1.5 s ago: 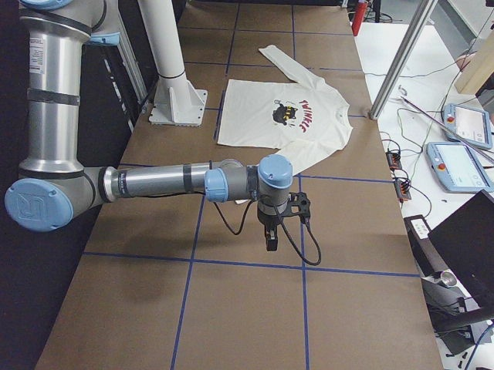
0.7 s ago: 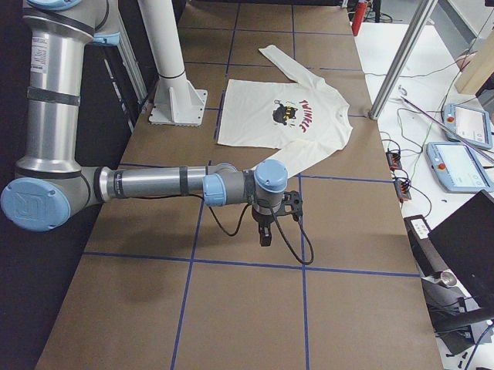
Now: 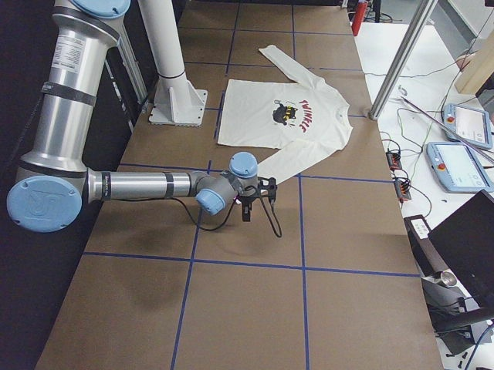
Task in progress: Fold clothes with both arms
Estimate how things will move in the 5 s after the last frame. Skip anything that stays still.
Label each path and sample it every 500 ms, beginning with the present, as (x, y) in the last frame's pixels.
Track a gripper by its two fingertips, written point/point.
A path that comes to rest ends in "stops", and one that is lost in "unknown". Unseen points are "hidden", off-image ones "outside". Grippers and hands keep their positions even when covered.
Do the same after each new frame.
robot's left gripper: outside outside outside outside outside outside outside outside outside (283, 21)/(280, 26) (279, 42)/(279, 48)
robot's right gripper: (249, 197)/(248, 218) (244, 189)/(239, 207) (242, 191)/(238, 206) (242, 190)/(238, 205) (240, 198)/(239, 200) (240, 186)/(240, 187) (275, 124)/(275, 125) (302, 72)/(302, 72) (287, 65)/(287, 66) (293, 63)/(291, 71) (302, 73)/(296, 89)

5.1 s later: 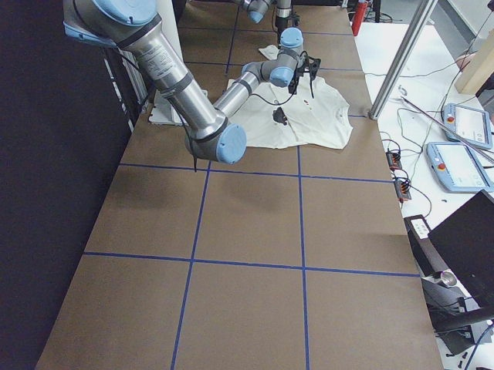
robot's left gripper: (279, 43)/(279, 49) (276, 42)/(276, 48) (274, 42)/(275, 47) (274, 43)/(274, 47) (273, 43)/(274, 47) (274, 46)/(274, 46) (272, 47)/(272, 47) (279, 45)/(279, 45) (287, 59)/(287, 59) (294, 104)/(295, 104) (297, 119)/(301, 120)
robot's right gripper: (301, 76)/(295, 92) (296, 86)/(290, 103) (296, 86)/(290, 103) (296, 85)/(290, 103) (296, 83)/(290, 100) (298, 81)/(292, 99) (299, 81)/(293, 100) (309, 100)/(303, 120) (311, 123)/(307, 144) (301, 136)/(297, 158) (298, 139)/(293, 161)

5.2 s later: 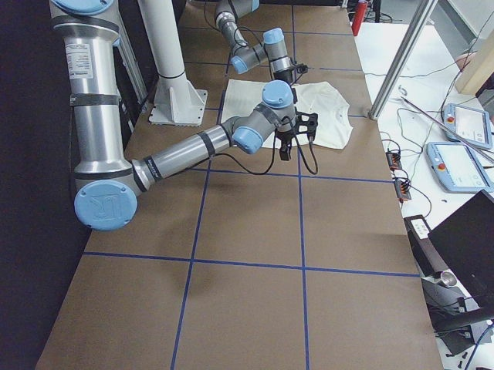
robot's left gripper: (291, 111)/(296, 113) (274, 75)/(277, 77) (264, 56)/(266, 58) (264, 52)/(266, 54) (265, 52)/(267, 53) (265, 51)/(268, 53) (265, 52)/(267, 53) (254, 58)/(256, 62) (240, 63)/(243, 68) (231, 70)/(235, 75) (230, 75)/(234, 82)
robot's right gripper: (292, 136)/(289, 157) (271, 126)/(265, 144) (242, 124)/(234, 139) (227, 133)/(218, 143) (223, 139)/(215, 147) (221, 141)/(217, 145) (219, 142)/(219, 142) (219, 137)/(219, 137) (218, 129)/(218, 129) stops

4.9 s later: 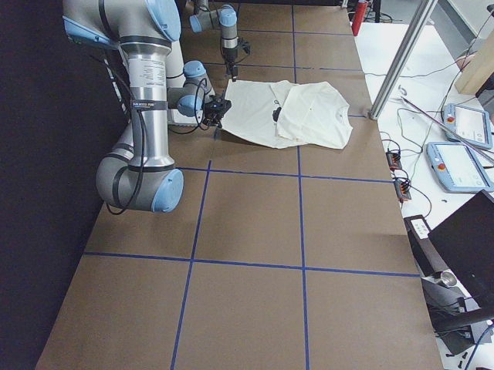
cream long-sleeve shirt: (285, 113) (285, 113) (285, 113) (284, 113) (281, 113) (277, 113) (275, 113) (288, 114) (296, 115) (300, 117) (302, 117)
robot's left gripper: (230, 74)/(234, 81) (229, 74)/(233, 82) (229, 77)/(232, 83) (230, 79)/(231, 82) (229, 79)/(229, 79) (222, 65)/(222, 65) (231, 59)/(231, 59) (269, 68)/(269, 68) (296, 72)/(296, 72) (310, 76)/(311, 76) (317, 75)/(317, 75)
robot's right gripper: (220, 127)/(220, 127) (221, 127)/(221, 127) (221, 127)/(221, 127) (221, 127)/(221, 127) (220, 128)/(220, 128) (207, 127)/(207, 127) (226, 121)/(226, 121) (276, 126)/(276, 126) (310, 136)/(310, 136) (326, 142)/(326, 142) (329, 141)/(329, 141)

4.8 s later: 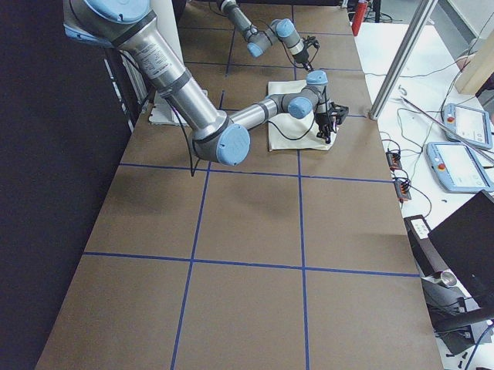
cream long-sleeve shirt: (302, 117) (302, 117) (302, 117) (302, 117) (302, 117) (302, 117) (295, 119) (277, 125) (253, 132) (235, 137) (235, 137)
robot's left gripper: (315, 76)/(315, 76) (320, 72)/(321, 73) (320, 69)/(323, 71) (319, 69)/(321, 71) (318, 69)/(321, 72) (318, 69)/(321, 72) (318, 69)/(321, 72) (315, 70)/(317, 70) (293, 67)/(298, 65) (279, 67)/(284, 64) (256, 73)/(263, 73)
robot's right gripper: (328, 143)/(328, 143) (328, 139)/(328, 139) (304, 135)/(299, 143) (280, 138)/(274, 147) (277, 141)/(271, 150) (276, 143)/(270, 151) (268, 146)/(268, 146) (238, 132)/(238, 133) (196, 122)/(196, 123) (189, 121)/(182, 130) (243, 115)/(232, 130)

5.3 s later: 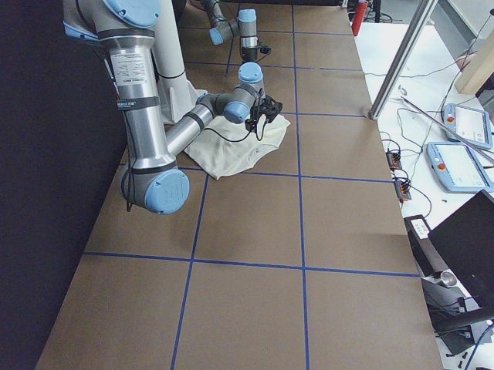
cream long-sleeve shirt: (235, 137) (235, 137) (235, 137) (235, 137) (243, 135) (263, 127) (284, 119) (293, 116) stops
robot's left gripper: (249, 83)/(255, 86) (248, 90)/(254, 94) (248, 95)/(252, 98) (247, 97)/(250, 99) (259, 92)/(259, 93) (304, 86)/(304, 86) (331, 85)/(332, 86) (314, 76)/(318, 76) (308, 73)/(312, 73) stops
robot's right gripper: (266, 117)/(255, 131) (270, 118)/(259, 133) (271, 120)/(260, 135) (273, 120)/(262, 134) (273, 120)/(262, 135) (276, 113)/(265, 129) (270, 104)/(261, 119) (261, 110)/(253, 124) (253, 118)/(245, 129) (250, 123)/(243, 132) (247, 127)/(247, 128)

